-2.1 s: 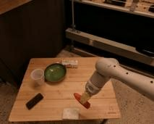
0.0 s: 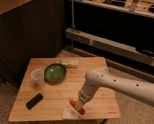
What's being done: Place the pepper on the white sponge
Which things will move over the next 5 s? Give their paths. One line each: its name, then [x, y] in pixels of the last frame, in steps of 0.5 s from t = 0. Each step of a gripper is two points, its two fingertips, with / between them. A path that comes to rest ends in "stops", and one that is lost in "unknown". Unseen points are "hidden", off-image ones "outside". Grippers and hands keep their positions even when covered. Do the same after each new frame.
red pepper: [77, 107] [77, 108] [74, 107] [73, 108] [71, 109] [70, 109] [69, 110] stops
robot's right gripper: [79, 108]/[79, 109] [79, 109]/[78, 109] [76, 108]/[76, 109] [73, 109]/[72, 110] [71, 110]/[71, 111] stops

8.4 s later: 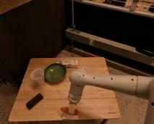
robot's right gripper: [72, 108]/[71, 116] [71, 112]/[71, 113] [71, 111]/[71, 113] [71, 109]/[70, 116] [71, 109]/[71, 116] [71, 109]/[71, 116] [71, 109]/[71, 116] [71, 109]/[70, 117] [72, 105]/[70, 121] [72, 104]/[70, 121] [73, 104]/[70, 121]

